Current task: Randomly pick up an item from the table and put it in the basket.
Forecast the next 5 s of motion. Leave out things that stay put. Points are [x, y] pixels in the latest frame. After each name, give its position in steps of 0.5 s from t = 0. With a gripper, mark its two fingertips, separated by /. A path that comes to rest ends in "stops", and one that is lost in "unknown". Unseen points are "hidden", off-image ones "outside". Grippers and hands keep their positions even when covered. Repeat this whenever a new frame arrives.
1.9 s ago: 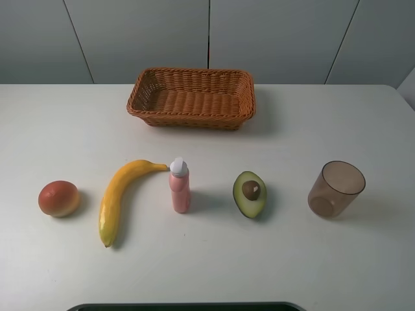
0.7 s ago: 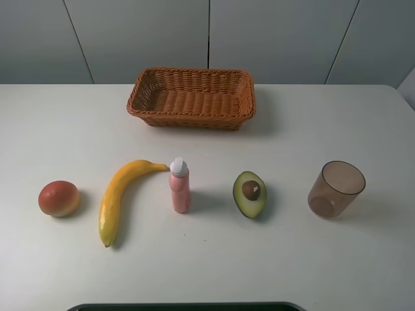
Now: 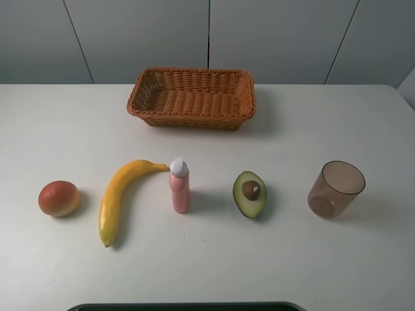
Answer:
halved avocado with pit: [250, 194] [250, 194] [250, 194] [250, 194] [250, 194] [250, 194] [250, 195] [251, 192] [250, 160] [225, 44] [209, 87]
black robot gripper: outside [330, 91]/[394, 89] [281, 122]/[340, 117] [241, 159]/[295, 154] [232, 184]/[284, 181] [227, 200]/[275, 199] [230, 202]/[271, 200] [232, 201]/[267, 199] [230, 169]/[265, 166] [205, 52]/[240, 48] [194, 93]/[222, 88]

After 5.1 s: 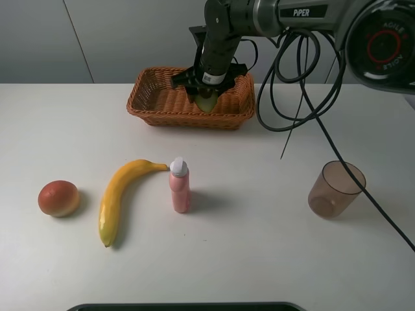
halved avocado with pit: [206, 98] [212, 99] [214, 105] stops
black robot gripper: [191, 102]/[217, 98] [197, 105]/[224, 99] [195, 99]/[235, 89] [212, 4]/[257, 11] outside outside outside outside outside outside outside

